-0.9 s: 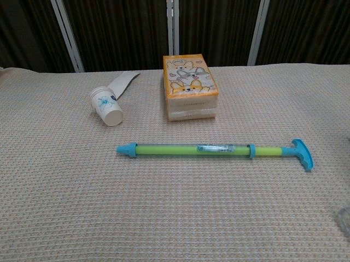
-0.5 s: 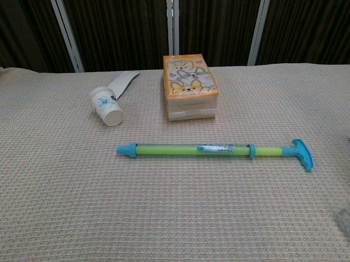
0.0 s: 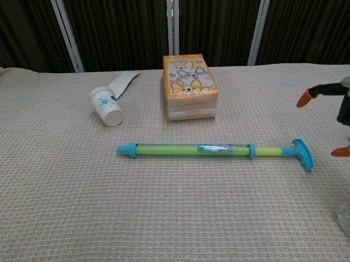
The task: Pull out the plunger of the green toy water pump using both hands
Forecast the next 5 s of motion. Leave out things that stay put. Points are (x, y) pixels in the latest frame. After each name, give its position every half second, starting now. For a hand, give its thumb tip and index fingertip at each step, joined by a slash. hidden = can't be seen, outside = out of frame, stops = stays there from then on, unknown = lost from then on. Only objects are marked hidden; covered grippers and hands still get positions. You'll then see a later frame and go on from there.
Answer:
green and blue toy water pump: (215, 151) (215, 151) (215, 151) (215, 153) (214, 156) (212, 158) (209, 157) (208, 157) (207, 154) (198, 144) (192, 134)
left robot hand: outside outside outside outside outside (82, 158)/(94, 130) (131, 167)/(142, 143) (143, 174)/(151, 152) (139, 167)/(144, 152) (111, 157)/(114, 144) (85, 150)/(88, 138)
right robot hand: (332, 154)/(298, 106) (281, 157)/(265, 134) (279, 158)/(269, 142) (278, 158)/(272, 147) (278, 159)/(274, 149) (276, 159)/(273, 151) (273, 158)/(269, 149) (273, 158)/(269, 150) (276, 155)/(273, 146) (287, 144)/(285, 135) (302, 131)/(300, 122)

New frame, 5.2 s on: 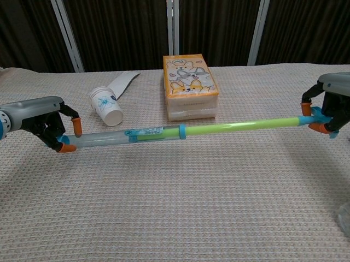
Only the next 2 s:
green and blue toy water pump: (191, 130) (192, 124) (191, 134) (193, 150) (193, 150)
left robot hand: (75, 148)/(78, 136) (57, 147)/(60, 135) (48, 144)/(57, 117) (40, 142)/(57, 92) outside
right robot hand: (309, 126)/(307, 116) (324, 114)/(323, 104) (326, 120)/(316, 92) (330, 128)/(306, 73) outside

